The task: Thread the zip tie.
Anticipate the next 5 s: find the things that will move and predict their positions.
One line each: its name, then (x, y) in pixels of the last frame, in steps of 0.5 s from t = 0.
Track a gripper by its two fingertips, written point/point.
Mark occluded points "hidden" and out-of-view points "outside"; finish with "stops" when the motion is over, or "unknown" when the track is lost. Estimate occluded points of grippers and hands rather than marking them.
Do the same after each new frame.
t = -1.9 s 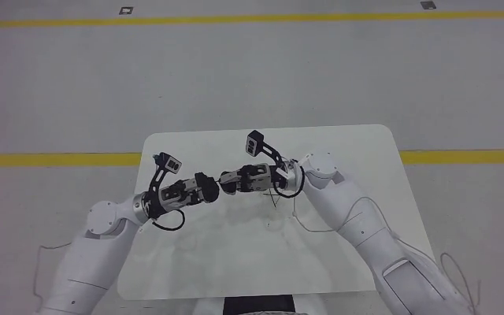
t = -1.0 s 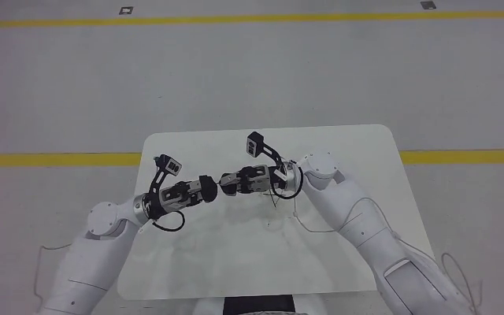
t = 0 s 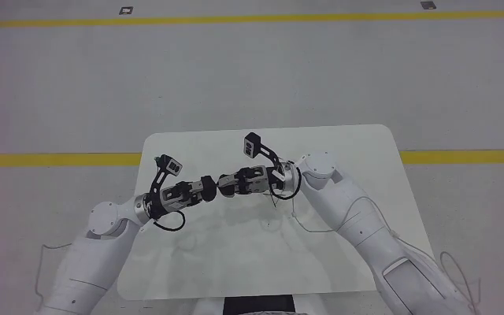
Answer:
black zip tie: (209, 187) (205, 185) (202, 183) (198, 180) (181, 174) stops
robot's left gripper: (216, 185)/(212, 182) (214, 184)/(214, 184) (209, 186)/(209, 186) (203, 181)/(203, 180) (181, 173)/(181, 173) stops
robot's right gripper: (217, 184)/(217, 185) (217, 183)/(217, 184) (238, 156)/(239, 177) (242, 154)/(251, 173) (247, 177)/(273, 179) (251, 195)/(285, 182) (253, 200)/(287, 184) (253, 203)/(285, 184) (251, 203)/(283, 184) (264, 198)/(279, 189) (271, 197)/(273, 196)

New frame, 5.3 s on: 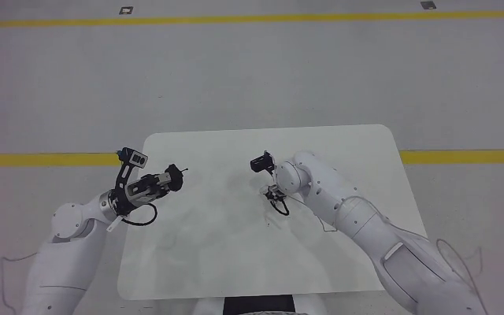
black zip tie: (177, 173) (177, 173) (177, 173) (177, 173) (177, 173) (177, 173) (187, 172) (194, 170) (202, 170) (206, 170) (206, 169)
black zip tie: (272, 196) (272, 195) (272, 193) (272, 190) (272, 187) (269, 184) (250, 162) (240, 147) (231, 138) (226, 137) (223, 141)
robot's left gripper: (181, 173)/(181, 173) (181, 173)/(181, 173) (181, 173)/(181, 173) (181, 173)/(181, 173) (181, 173)/(181, 173) (181, 173)/(181, 173) (190, 171)/(189, 171) (202, 171)/(202, 171) (205, 168)/(205, 168) (210, 168)/(210, 168) (210, 168)/(210, 168)
robot's right gripper: (270, 198)/(275, 196) (267, 200)/(278, 194) (273, 195)/(273, 195) (274, 191)/(274, 191) (272, 186)/(272, 186) (267, 183)/(268, 183) (250, 159)/(250, 159) (235, 145)/(235, 145) (231, 136)/(231, 136) (227, 132)/(228, 132) (223, 140)/(223, 140)

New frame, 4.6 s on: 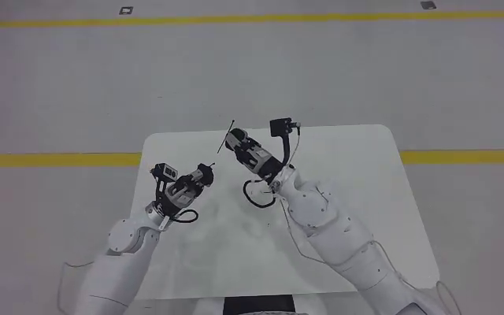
black zip tie: (226, 136) (223, 143) (220, 147) (218, 149) (218, 152) (216, 155) (216, 157) (215, 159) (215, 159) (215, 158) (206, 151)
robot's right gripper: (226, 134)/(227, 134) (223, 140)/(223, 140) (220, 144)/(220, 144) (218, 146)/(219, 146) (218, 148)/(218, 148) (217, 152)/(217, 151) (216, 153)/(217, 153) (216, 156)/(216, 155) (213, 158)/(213, 158) (207, 163)/(233, 147) (218, 164)/(251, 144)

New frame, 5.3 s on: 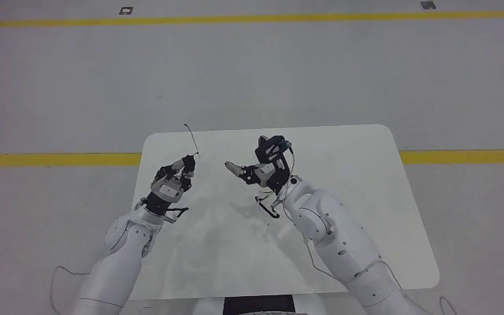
robot's right gripper: (224, 166)/(261, 140) (222, 173)/(258, 140) (218, 177)/(253, 141) (205, 174)/(234, 141) (208, 161)/(217, 150) (204, 163)/(212, 153) (199, 164)/(208, 153) (200, 161)/(209, 151) (200, 159)/(207, 150) (206, 154)/(206, 154) (211, 155)/(211, 154)

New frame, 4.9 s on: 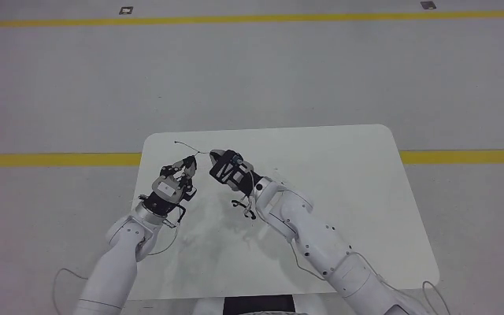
black zip tie: (194, 149) (200, 152) (208, 154) (211, 156) (206, 159) (203, 161) (204, 160) (205, 159) (206, 158) stops
robot's right gripper: (210, 154)/(211, 154) (216, 155)/(216, 154) (225, 155)/(225, 155) (232, 155)/(232, 155) (226, 161)/(234, 153) (207, 186)/(230, 156) (201, 182)/(218, 160) (205, 173)/(213, 163) (208, 168)/(217, 159) (215, 163)/(223, 155) (217, 160)/(217, 159)

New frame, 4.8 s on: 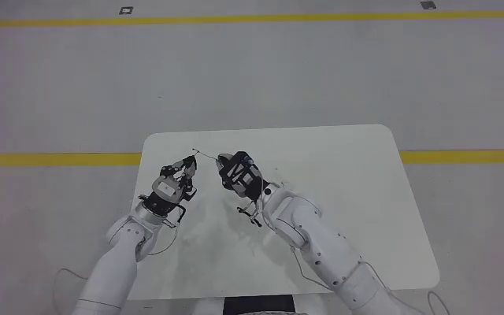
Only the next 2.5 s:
black zip tie: (208, 156) (212, 157) (216, 158) (210, 165) (207, 169) (208, 171)
robot's right gripper: (215, 161)/(219, 158) (220, 159)/(220, 159) (224, 161)/(225, 160) (235, 164)/(239, 160) (254, 171)/(290, 147) (272, 154)/(309, 139)

